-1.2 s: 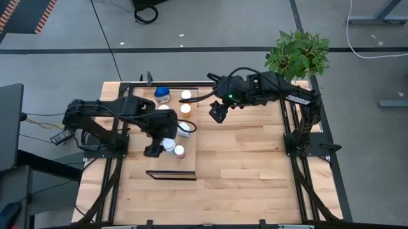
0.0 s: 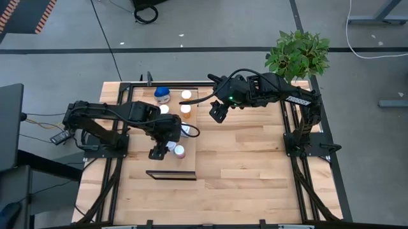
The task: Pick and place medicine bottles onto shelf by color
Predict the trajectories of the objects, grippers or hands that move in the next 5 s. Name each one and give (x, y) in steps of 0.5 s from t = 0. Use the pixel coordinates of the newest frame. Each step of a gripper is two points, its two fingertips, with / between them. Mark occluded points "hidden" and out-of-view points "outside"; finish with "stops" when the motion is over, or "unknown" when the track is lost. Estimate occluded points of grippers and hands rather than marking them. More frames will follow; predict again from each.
round white medicine bottle: (170, 144) (166, 148) (162, 152) stops
robot's left gripper: (172, 138)/(169, 151) (168, 142)/(165, 152) (160, 149)/(157, 159) (158, 145)/(155, 158) (158, 141)/(156, 155) (148, 107)/(149, 117) (135, 102)/(135, 102) (129, 106)/(129, 107) (130, 111)/(130, 111) (144, 117)/(144, 117) (154, 124)/(154, 124)
robot's right gripper: (211, 104)/(219, 94) (211, 104)/(219, 94) (211, 103)/(219, 93) (211, 105)/(219, 95) (211, 105)/(219, 95) (224, 99)/(228, 94) (236, 88)/(236, 88) (246, 103)/(246, 103) (251, 109)/(251, 109) (252, 113)/(252, 113) (250, 114)/(250, 114)

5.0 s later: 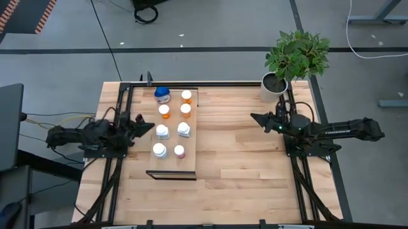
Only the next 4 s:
robot's right gripper: (250, 114)/(250, 114) (260, 97)/(260, 96) (376, 28)/(374, 28) outside outside outside outside stops

